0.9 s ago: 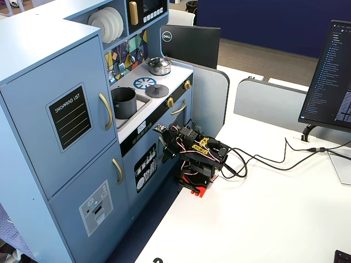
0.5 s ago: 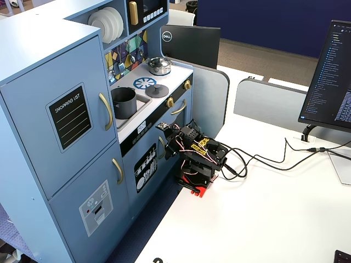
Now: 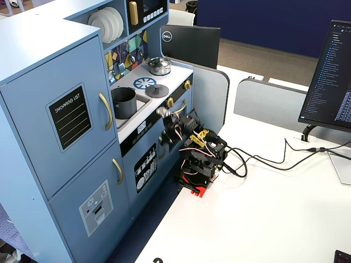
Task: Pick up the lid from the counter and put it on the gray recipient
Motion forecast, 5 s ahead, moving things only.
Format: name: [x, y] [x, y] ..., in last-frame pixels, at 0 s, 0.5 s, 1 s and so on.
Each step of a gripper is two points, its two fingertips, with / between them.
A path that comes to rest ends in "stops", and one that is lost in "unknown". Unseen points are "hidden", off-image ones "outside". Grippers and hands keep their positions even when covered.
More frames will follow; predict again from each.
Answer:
gray pot lid: [157, 91] [157, 91] [157, 91] [157, 91] [157, 91] [157, 90] [157, 90] [155, 86] [143, 75] [130, 86] [123, 92]
black robot gripper: [160, 145]/[162, 144] [152, 100]/[155, 99] [155, 90]/[166, 88] [154, 91]/[166, 88] [151, 89]/[163, 85] [152, 88]/[160, 85] [154, 87]/[158, 85] [151, 83]/[155, 82] [140, 73]/[143, 70] [125, 83]/[129, 80] [117, 89]/[120, 86]

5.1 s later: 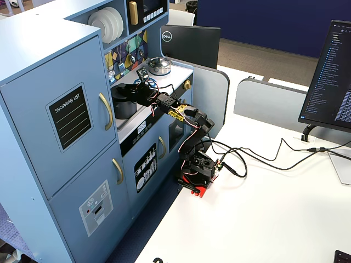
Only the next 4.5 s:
black robot gripper: [117, 89]/[120, 86] [117, 93]/[120, 89] [117, 93]/[120, 88] [116, 94]/[118, 87] [115, 100]/[120, 89] [133, 112]/[142, 104] [150, 136]/[153, 133] [158, 155]/[160, 153] [163, 161]/[165, 160] [163, 161]/[165, 160]

